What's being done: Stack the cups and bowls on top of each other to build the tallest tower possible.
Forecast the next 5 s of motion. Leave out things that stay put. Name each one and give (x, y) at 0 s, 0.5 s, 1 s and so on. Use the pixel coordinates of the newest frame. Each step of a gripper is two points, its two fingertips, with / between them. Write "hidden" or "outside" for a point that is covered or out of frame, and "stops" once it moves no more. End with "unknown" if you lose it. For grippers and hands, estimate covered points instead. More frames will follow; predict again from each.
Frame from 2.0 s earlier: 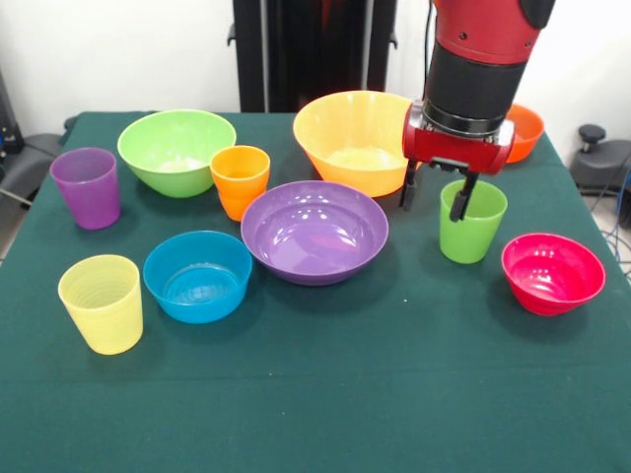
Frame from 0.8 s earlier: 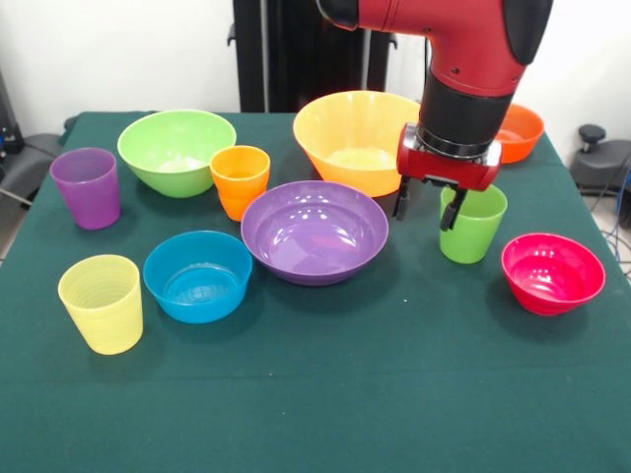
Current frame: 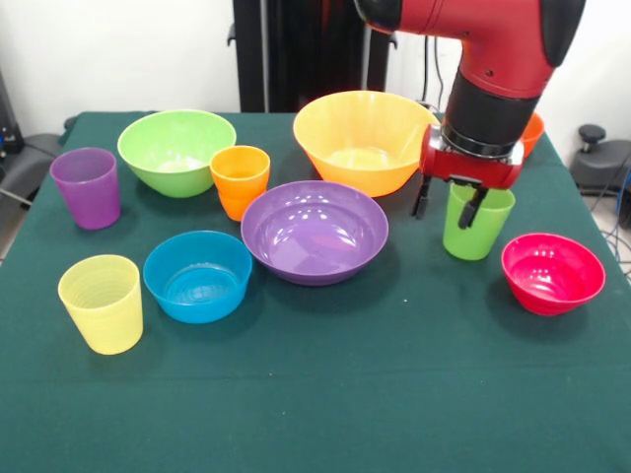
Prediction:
gripper: (457, 227)/(423, 220) (454, 230)/(420, 223) (449, 231)/(415, 223) (446, 237)/(412, 229) (431, 245)/(399, 235) (424, 245)/(393, 234) (418, 244)/(387, 233) (416, 244)/(385, 234) (406, 245)/(375, 234) (391, 247)/(360, 235) (389, 247)/(359, 236)

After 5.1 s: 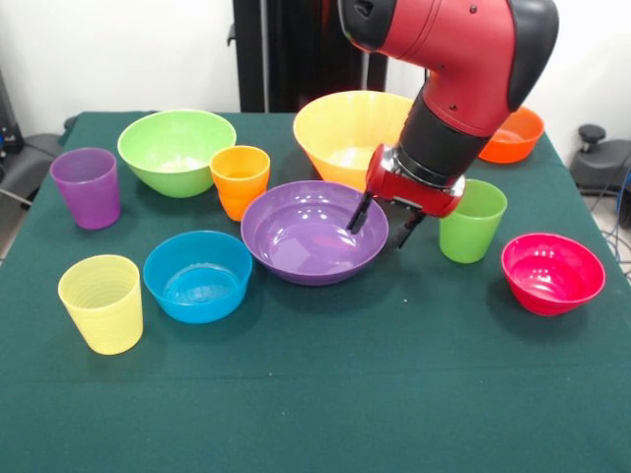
gripper: (389, 247)/(358, 236) (387, 249)/(356, 238) (385, 249)/(354, 238) (385, 250)/(354, 238) (371, 244)/(371, 244) (371, 245)/(371, 245) (371, 245)/(371, 245) (370, 242)/(370, 242) (371, 239)/(371, 239) (374, 241)/(374, 241) (376, 241)/(376, 241)

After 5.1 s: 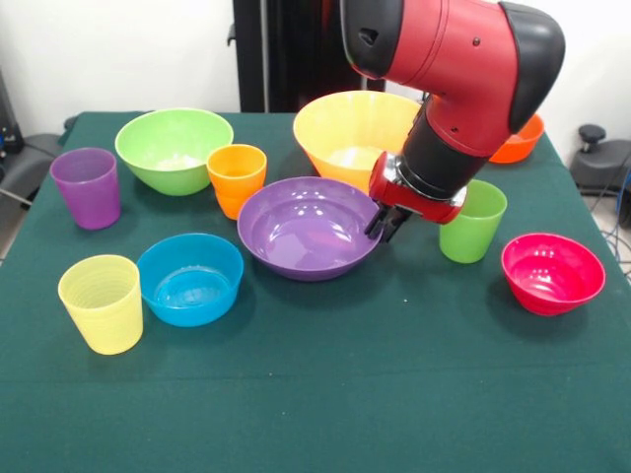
purple bowl: (311, 229) (310, 230) (309, 237) (310, 240) (310, 241) (310, 242) (310, 243) (312, 249) (316, 254) stops
gripper: (376, 241)/(376, 241) (374, 245)/(374, 245) (372, 260)/(372, 260) (372, 265)/(372, 265) (373, 266)/(373, 266) (373, 267)/(373, 267) (371, 272)/(371, 272) (373, 284)/(373, 284) (376, 294)/(376, 294) (377, 301)/(377, 301) (378, 304)/(378, 304)

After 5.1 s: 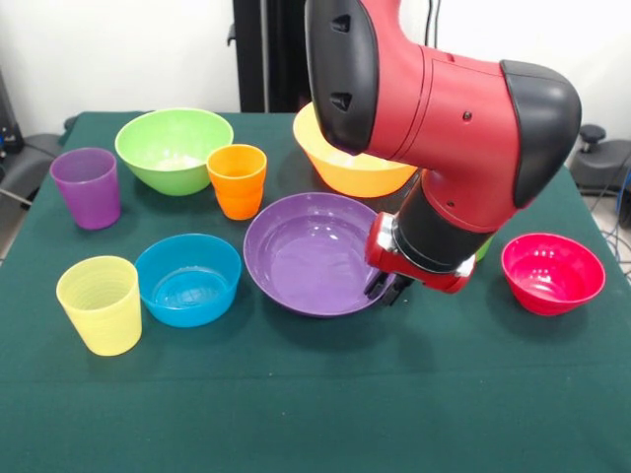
gripper: (378, 304)/(378, 304) (377, 304)/(377, 304) (375, 295)/(375, 295) (376, 293)/(376, 293) (377, 291)/(377, 291) (377, 291)/(377, 291) (378, 290)/(377, 290) (398, 298)/(364, 287) (403, 304)/(369, 293) stops

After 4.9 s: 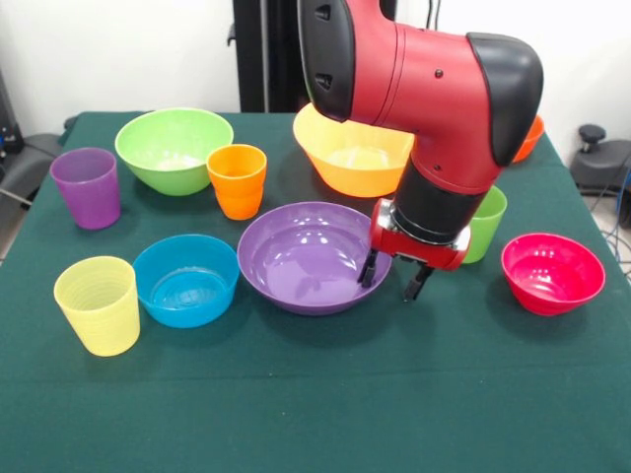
purple bowl: (314, 258) (317, 258) (318, 258) (318, 258) (318, 258) (318, 258) (317, 254) (318, 246) (326, 243) (334, 239) (338, 239)
gripper: (403, 300)/(370, 290) (378, 296)/(373, 294) (379, 296)/(374, 294) (379, 296)/(374, 294) (379, 296)/(374, 294) (379, 296)/(374, 294) (379, 285)/(375, 283) (382, 264)/(381, 264) (392, 252)/(392, 252) (401, 248)/(401, 248) (404, 246)/(404, 246)

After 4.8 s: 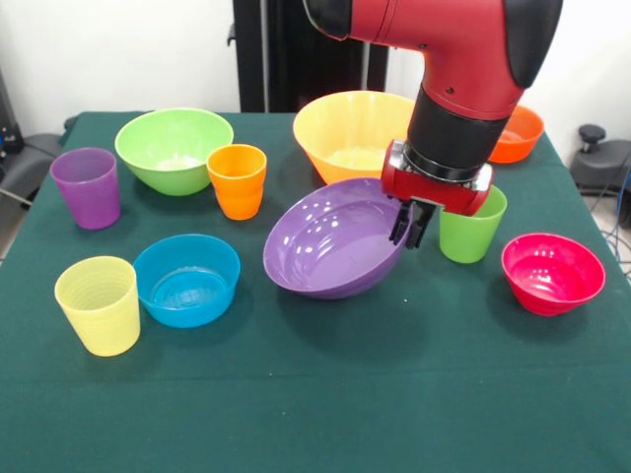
purple bowl: (337, 238) (339, 239) (344, 264) (347, 271) (348, 270) (352, 266) (365, 268) (374, 283) (372, 283) (369, 275) (372, 269)
gripper: (404, 247)/(404, 247) (404, 249)/(404, 249) (408, 285)/(408, 285) (410, 300)/(410, 300) (412, 290)/(412, 290) (422, 280)/(422, 280) (438, 279)/(438, 279) (449, 300)/(449, 300) (442, 296)/(442, 296) (440, 290)/(440, 290) (443, 284)/(443, 284)

